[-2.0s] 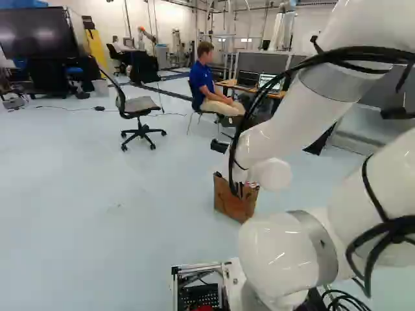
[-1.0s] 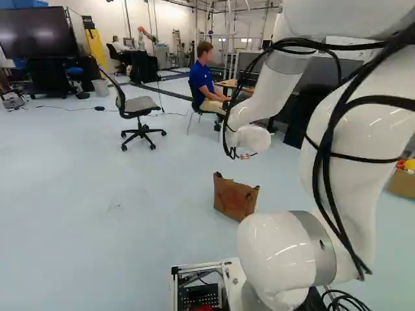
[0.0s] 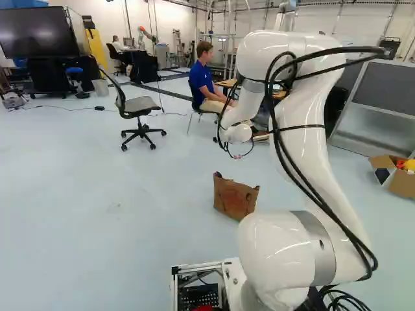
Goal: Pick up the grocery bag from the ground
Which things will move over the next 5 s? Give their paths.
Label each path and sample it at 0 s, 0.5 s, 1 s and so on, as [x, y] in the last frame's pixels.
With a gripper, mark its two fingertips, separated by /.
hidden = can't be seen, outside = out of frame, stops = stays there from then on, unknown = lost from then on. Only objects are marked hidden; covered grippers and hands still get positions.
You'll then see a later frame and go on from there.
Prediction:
brown paper grocery bag: [235, 198] [235, 198] [235, 198] [235, 198] [235, 198] [235, 198] [234, 198] [234, 198] [232, 198] [233, 194] [234, 187]
robot's right gripper: [216, 143]/[236, 143] [215, 159]/[234, 159] [219, 168]/[237, 169] [221, 175]/[239, 174] [222, 186]/[236, 177] [222, 192]/[234, 183] [226, 190]/[229, 187] [227, 189]/[228, 188] [228, 186]/[228, 186] [229, 180]/[229, 179] [230, 173]/[230, 172]

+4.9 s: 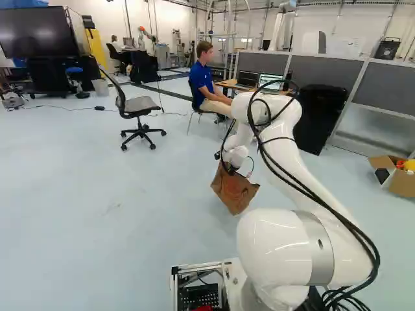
brown paper grocery bag: [234, 189] [235, 182] [236, 175] [237, 167] [238, 161] [237, 159] [236, 157] [234, 155] [232, 152] [229, 149] [227, 149]
robot's right gripper: [230, 174]/[230, 174] [231, 167]/[231, 167] [232, 159]/[232, 159] [233, 151]/[234, 151] [234, 144]/[235, 144] [234, 144]/[234, 143] [233, 141]/[233, 141] [231, 138]/[232, 138] [229, 136]/[230, 136] stops

